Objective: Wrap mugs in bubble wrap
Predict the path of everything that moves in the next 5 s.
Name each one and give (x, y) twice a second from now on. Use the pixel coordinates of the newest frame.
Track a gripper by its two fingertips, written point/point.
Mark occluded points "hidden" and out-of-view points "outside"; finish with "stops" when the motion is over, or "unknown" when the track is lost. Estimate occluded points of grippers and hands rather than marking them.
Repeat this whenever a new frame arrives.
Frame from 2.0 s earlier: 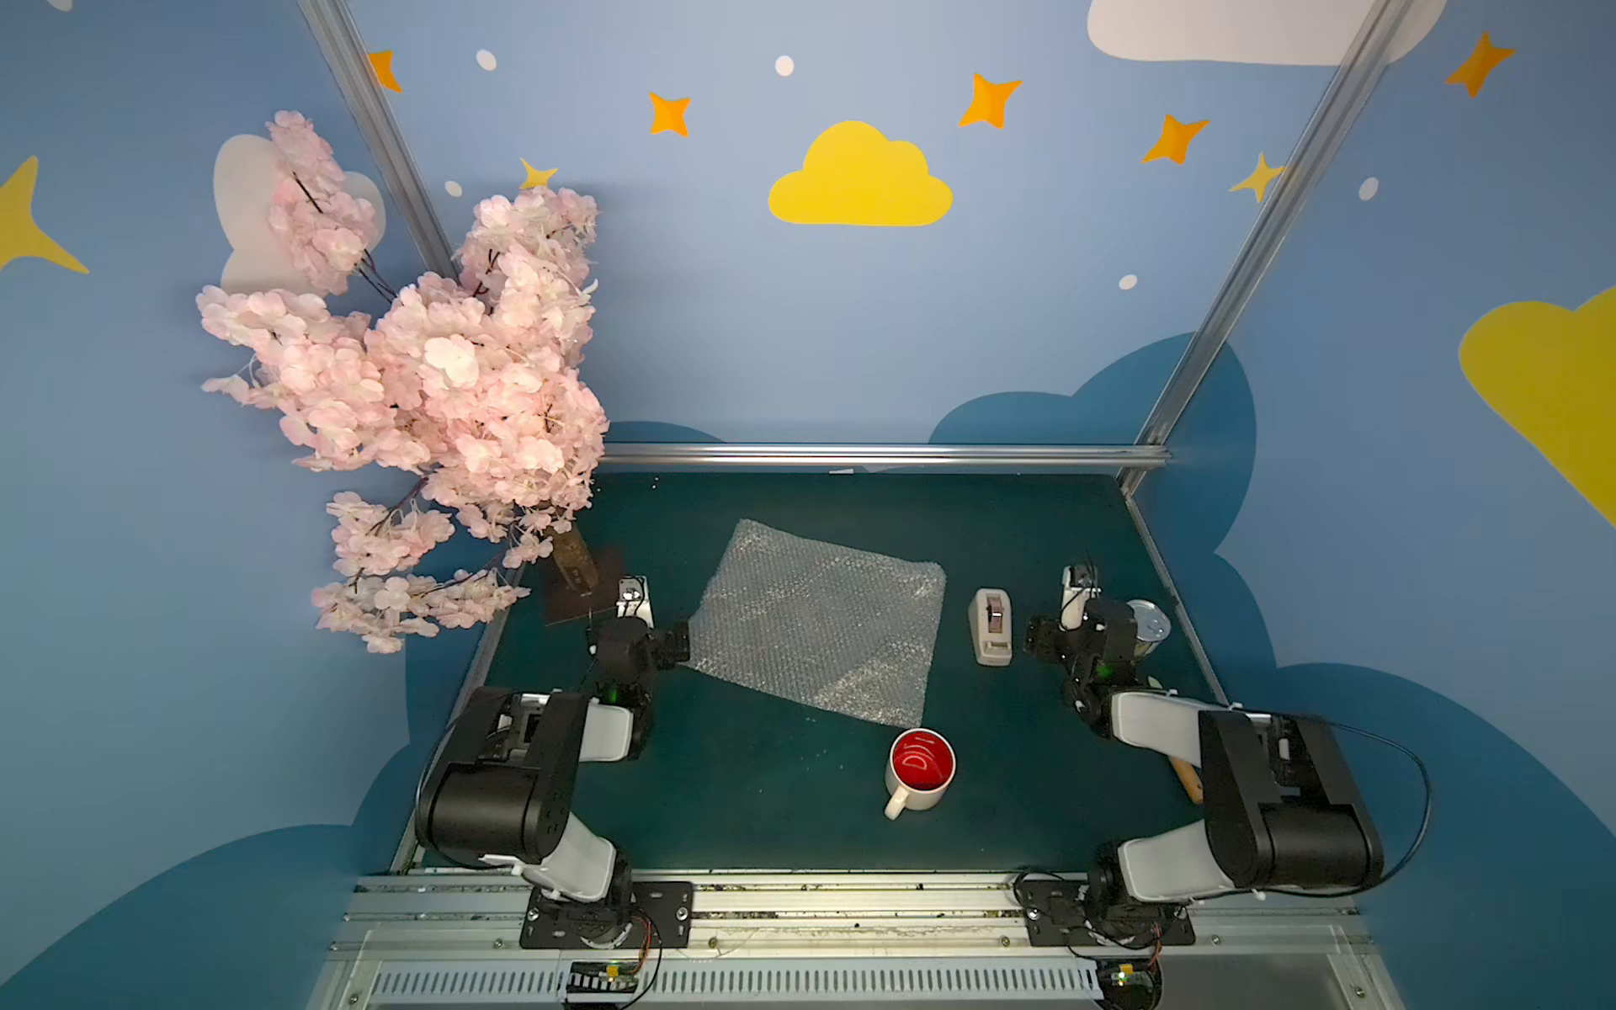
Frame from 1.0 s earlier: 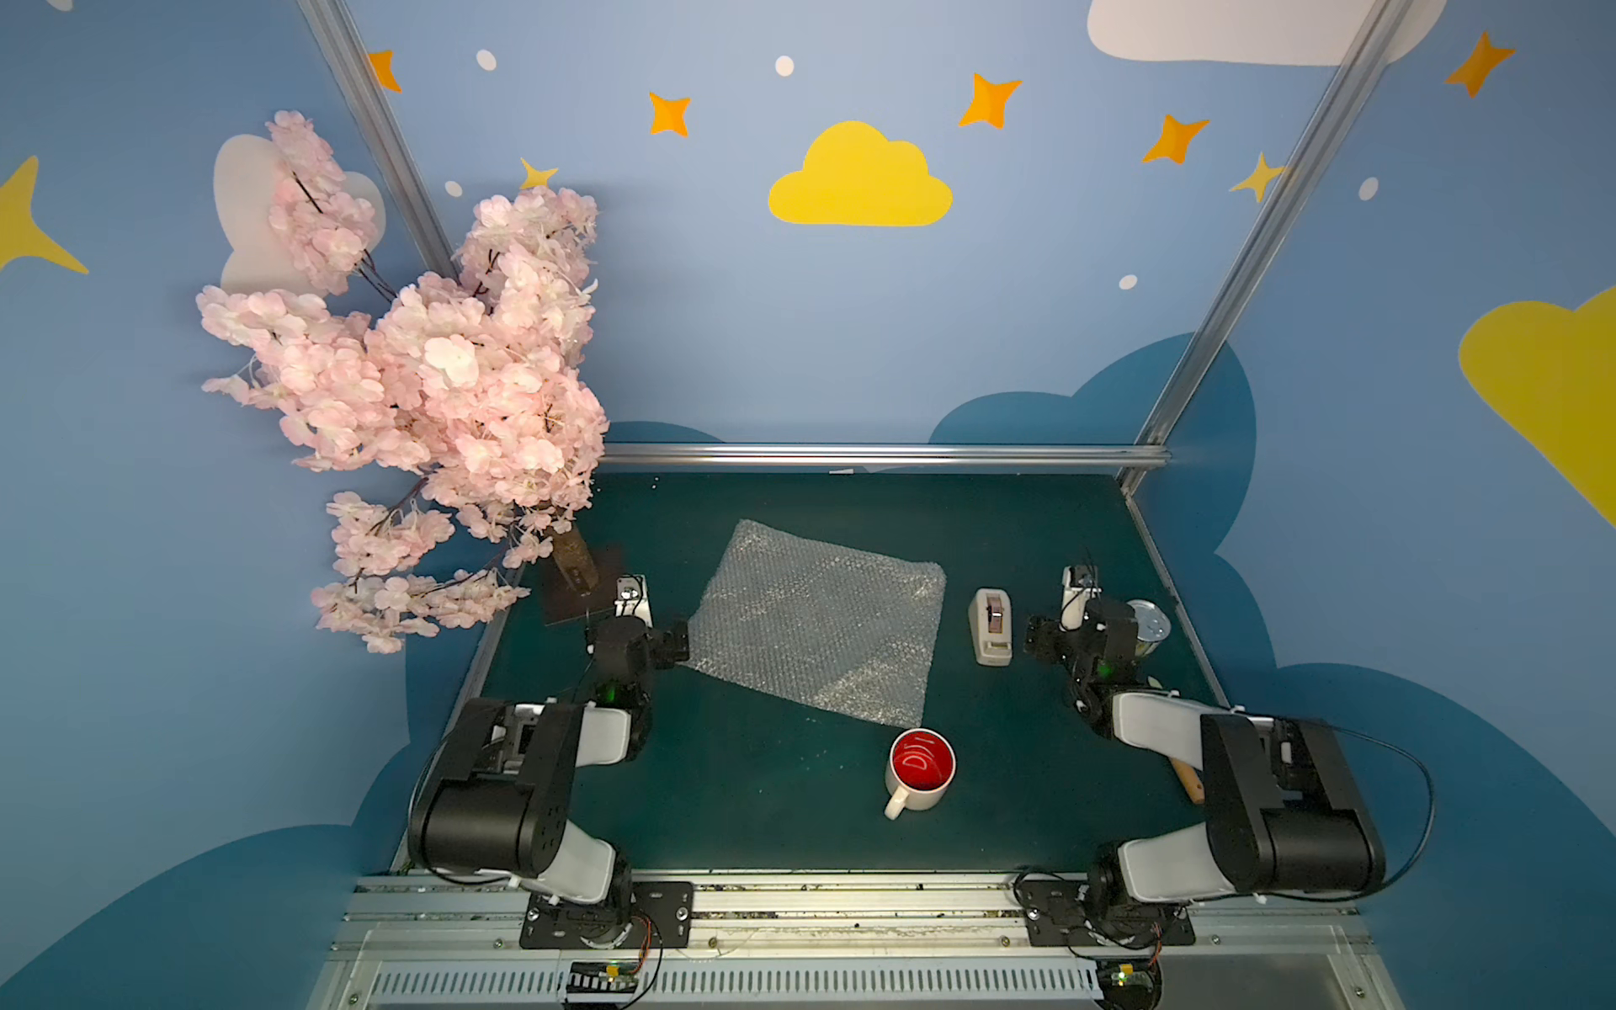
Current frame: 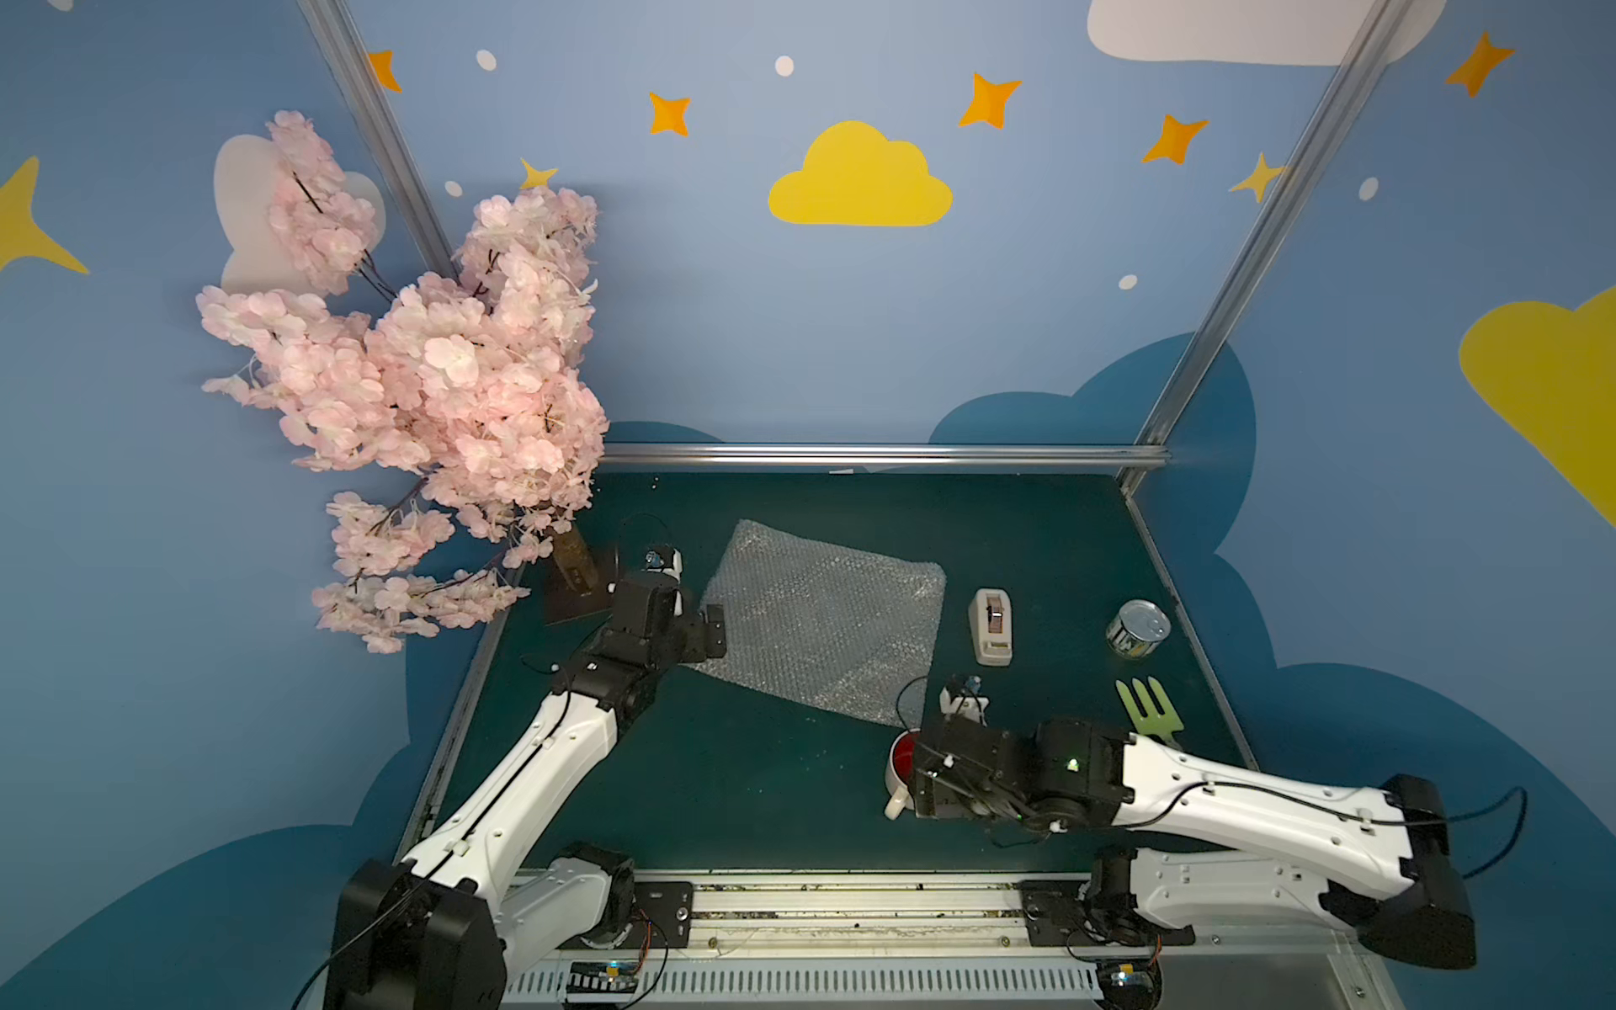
white mug with red interior: (919, 770) (920, 768) (921, 766) (932, 748) (934, 717) (892, 659) (843, 621) (824, 608) stops
robot's left gripper: (657, 614)/(718, 613) (671, 631)/(732, 630) (676, 638)/(738, 638) (675, 640)/(737, 639) stops
robot's right gripper: (912, 778)/(968, 779) (878, 803)/(931, 815) (878, 783)/(915, 801) (912, 779)/(920, 783) (923, 760)/(932, 762) (898, 687)/(906, 685) (838, 639)/(845, 636) (825, 623)/(832, 621) (831, 635)/(839, 633) stops

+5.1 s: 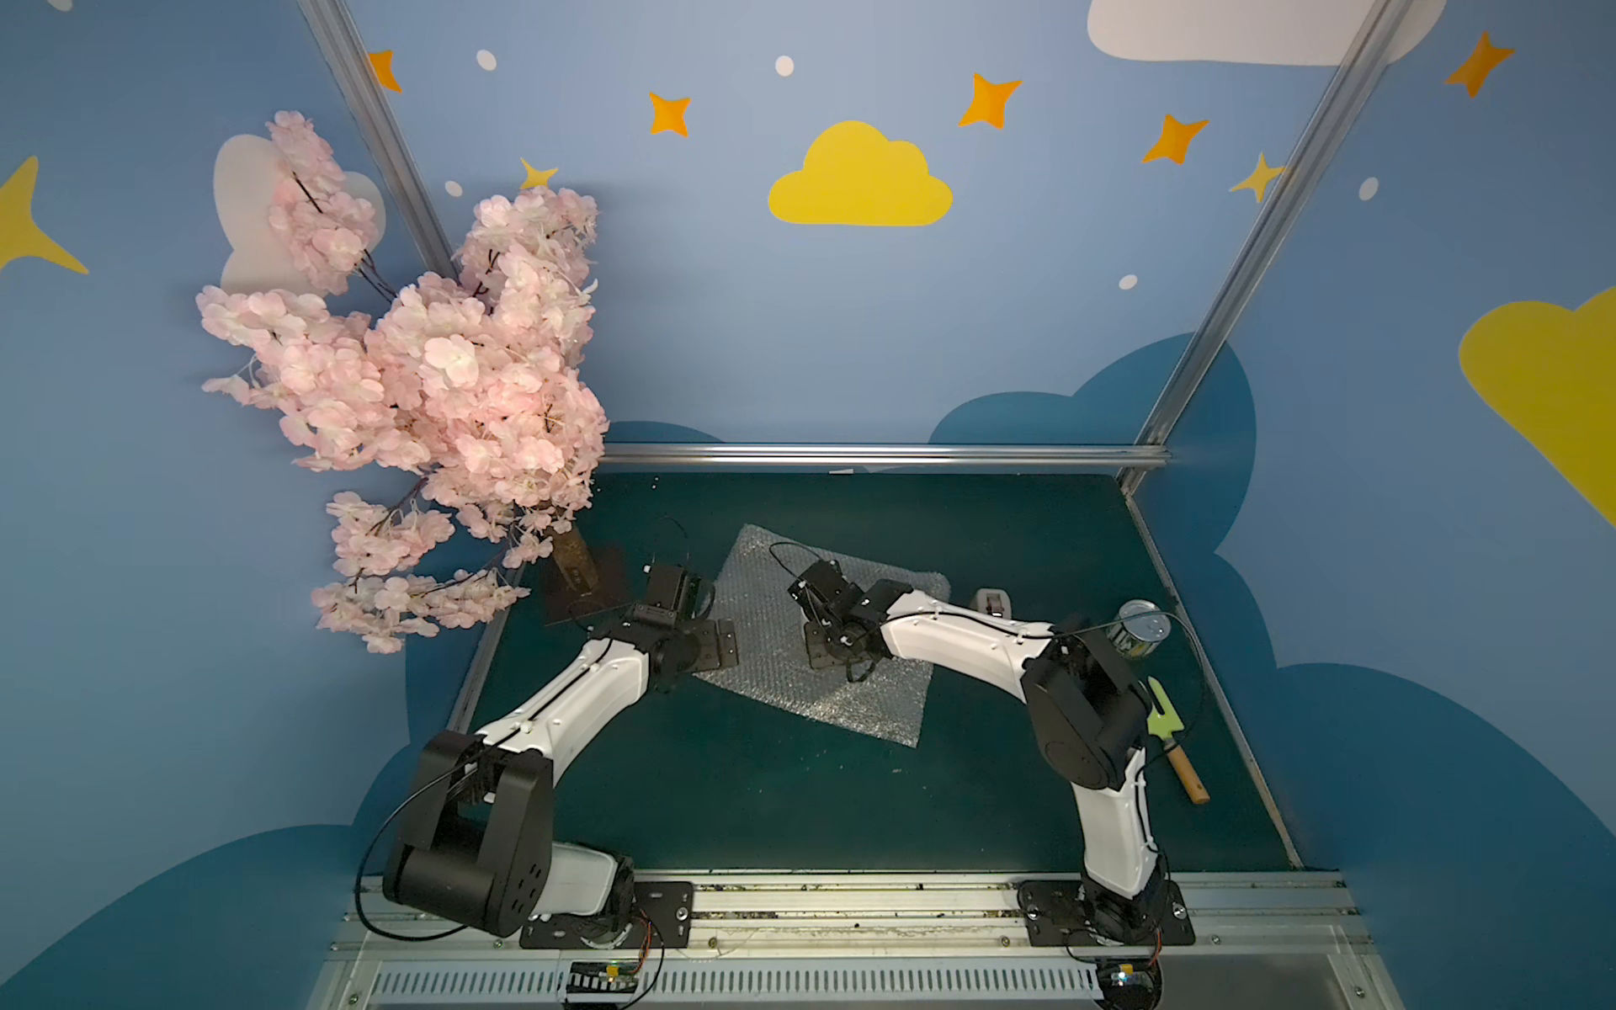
white mug with red interior: (826, 621) (826, 621) (826, 621) (826, 621) (826, 621) (836, 631) (848, 644) stops
robot's left gripper: (672, 651)/(730, 642) (665, 657)/(721, 645) (668, 669)/(703, 655) (670, 667)/(703, 653) (668, 668)/(703, 654) (661, 667)/(702, 651) (681, 690)/(704, 679) (722, 673)/(722, 673) (751, 636)/(759, 634) (686, 713)/(740, 689) (694, 719)/(733, 698)
robot's right gripper: (826, 648)/(834, 647) (827, 660)/(870, 652) (876, 701)/(918, 698) (894, 719)/(931, 725) (896, 735)/(901, 736) (915, 737)/(915, 737) (929, 750)/(929, 750) (934, 746)/(934, 746) (927, 718)/(927, 718) (930, 702)/(930, 702) (930, 678)/(930, 678)

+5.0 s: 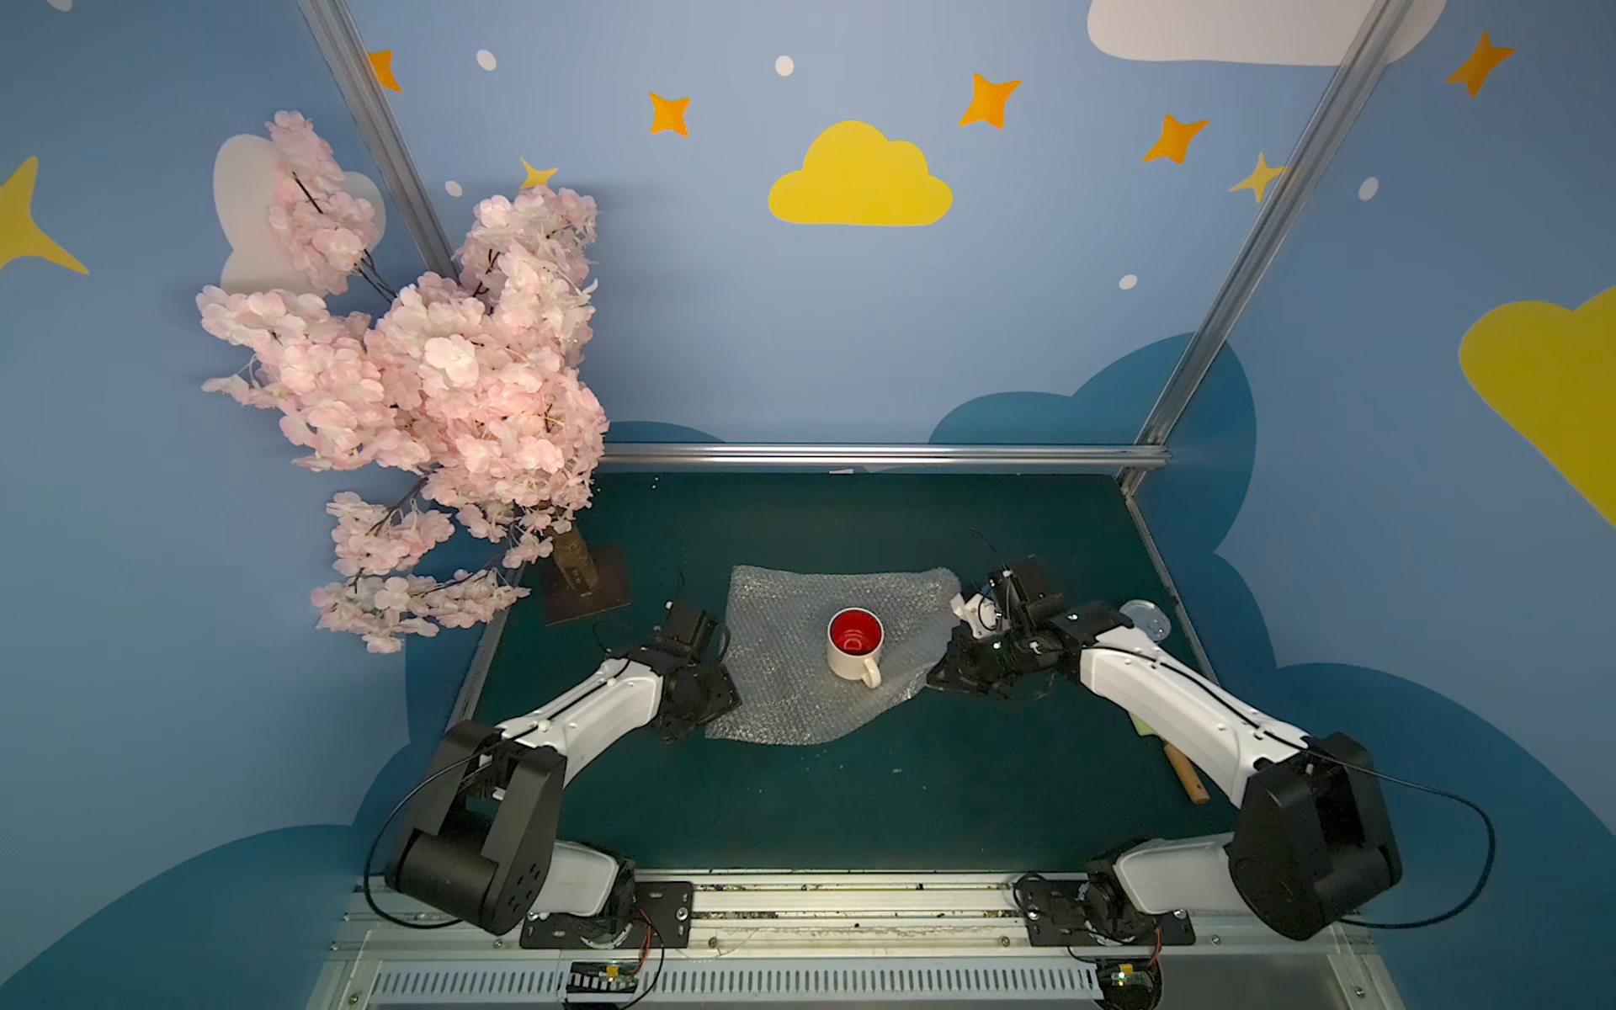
robot's left gripper: (694, 719)/(733, 698) (715, 732)/(740, 720) (737, 713)/(738, 713) (772, 643)/(773, 643) (789, 637)/(789, 637) (792, 632)/(792, 632) (795, 631)/(795, 631) (806, 620)/(806, 620) (839, 594)/(839, 594) (851, 594)/(852, 594) (819, 598)/(863, 589)
robot's right gripper: (930, 678)/(930, 678) (929, 672)/(929, 672) (930, 673)/(930, 673) (899, 640)/(899, 640) (848, 630)/(860, 633) (832, 618)/(867, 621) (824, 628)/(861, 633) (844, 588)/(877, 604) (869, 618)/(900, 626) (850, 625)/(873, 624) (863, 621)/(863, 621)

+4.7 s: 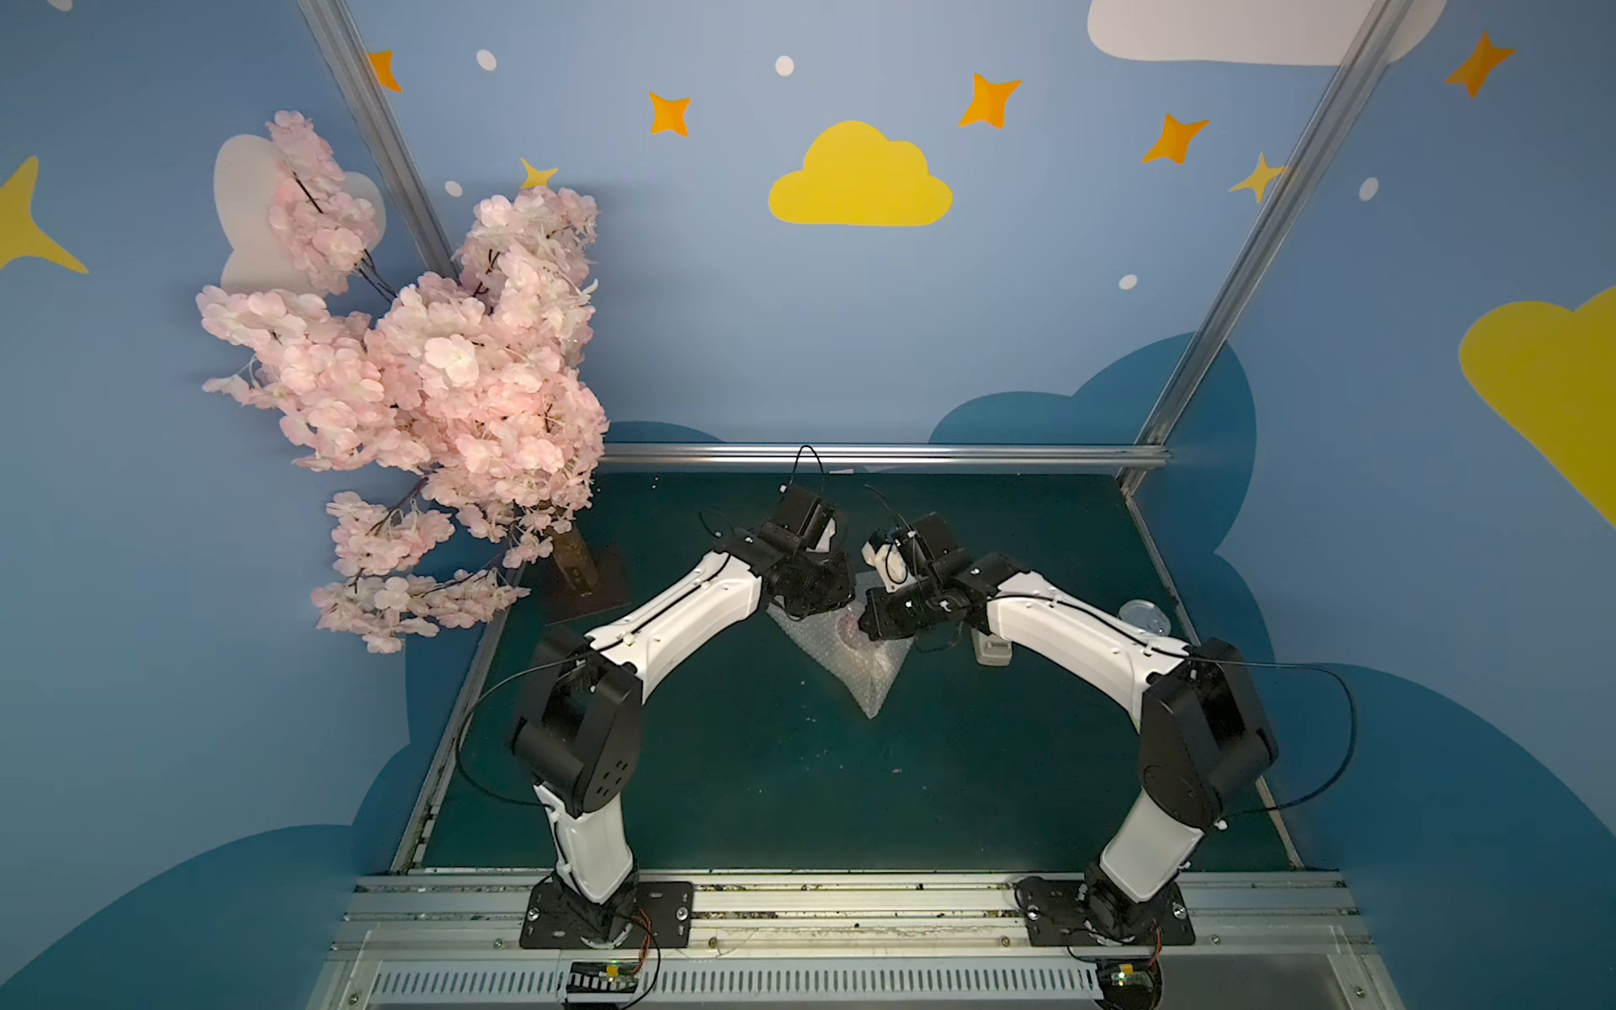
white mug with red interior: (864, 641) (864, 641) (864, 640) (865, 637) (865, 639) (860, 648) (856, 656) (824, 698) stops
bubble wrap sheet: (848, 631) (850, 630) (852, 627) (853, 625) (857, 626) (866, 634) (876, 641) (858, 688) stops
robot's left gripper: (852, 594)/(852, 594) (807, 602)/(852, 598) (816, 653)/(865, 652) (816, 644)/(863, 640) (829, 639)/(864, 636) (838, 636)/(862, 636) (835, 645)/(839, 646) (796, 690)/(800, 692) stops
robot's right gripper: (861, 624)/(862, 624) (868, 623)/(868, 623) (874, 632)/(874, 632) (875, 631)/(875, 631) (880, 621)/(896, 625) (921, 623)/(942, 631) (927, 634)/(949, 642) (927, 649)/(959, 663) (931, 665)/(959, 686) (936, 657)/(936, 657) (891, 650)/(891, 650)

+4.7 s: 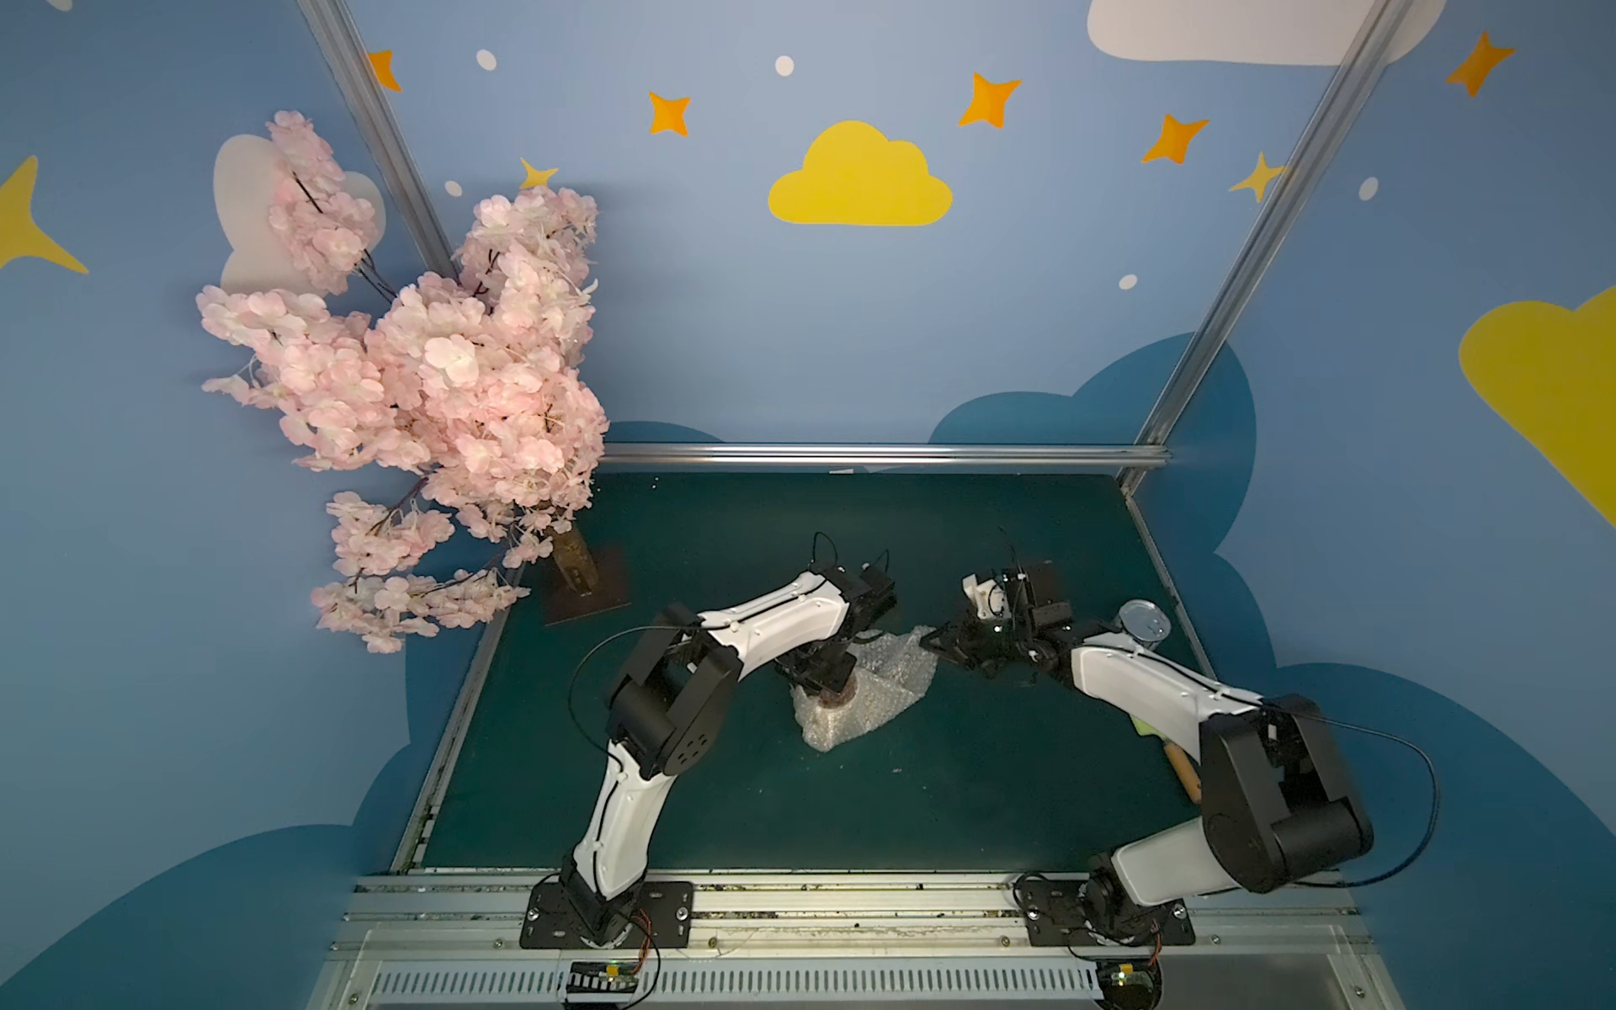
robot's left gripper: (802, 685)/(806, 688) (796, 680)/(810, 688) (792, 648)/(825, 664) (759, 653)/(797, 667) (782, 677)/(806, 682) (769, 670)/(793, 671) (758, 666)/(781, 667) (753, 663)/(774, 663) (742, 662)/(763, 661) stops
robot's right gripper: (923, 643)/(923, 643) (891, 652)/(891, 652) (898, 651)/(898, 651) (887, 641)/(887, 641) (850, 657)/(850, 657) (824, 680)/(836, 681) (807, 690)/(831, 687) (796, 702)/(830, 693) (795, 701)/(833, 691) (795, 719)/(834, 702) (797, 723)/(834, 698)

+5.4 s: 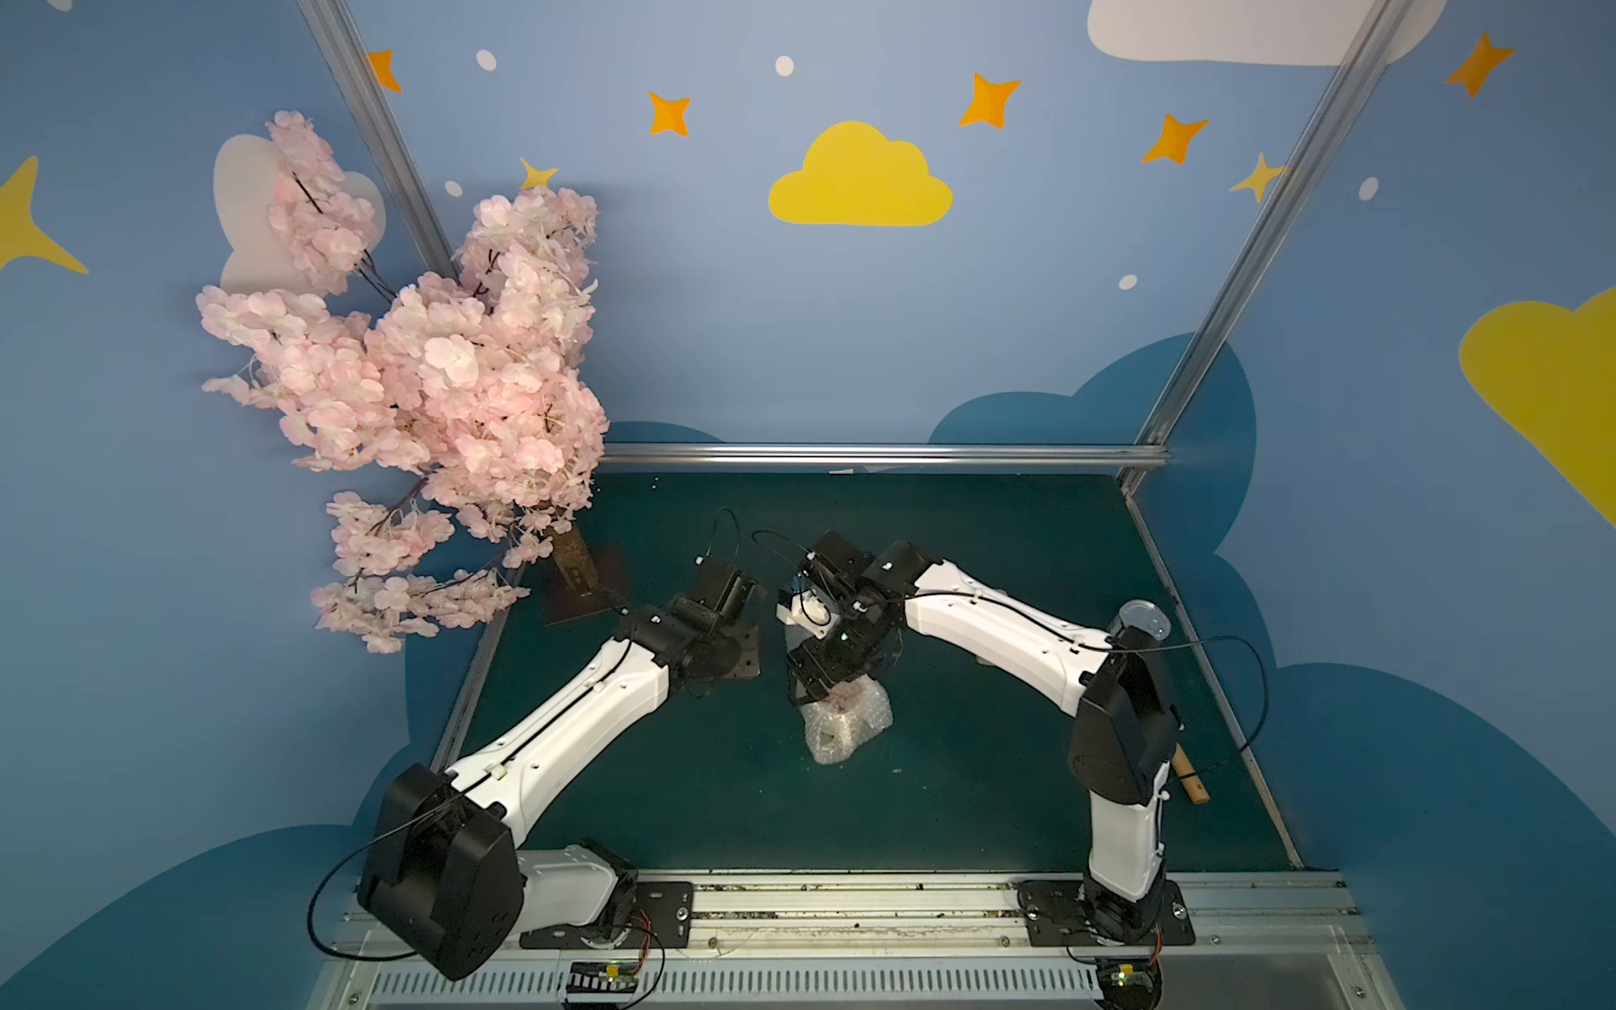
robot's left gripper: (730, 655)/(753, 653) (755, 614)/(791, 608) (796, 580)/(825, 567) (819, 577)/(839, 570) (833, 596)/(837, 595) (831, 568)/(831, 568) (768, 606)/(795, 601) (772, 640)/(799, 635) (778, 653)/(806, 648) (764, 655)/(792, 647) (763, 645)/(792, 632)
robot's right gripper: (792, 700)/(830, 679) (865, 682)/(909, 684) (873, 672)/(916, 683) (878, 662)/(921, 674) (870, 620)/(911, 630) (854, 608)/(892, 620) (814, 584)/(845, 594) (806, 588)/(820, 592) (815, 593)/(815, 593) (819, 584)/(819, 584) (830, 623)/(830, 623)

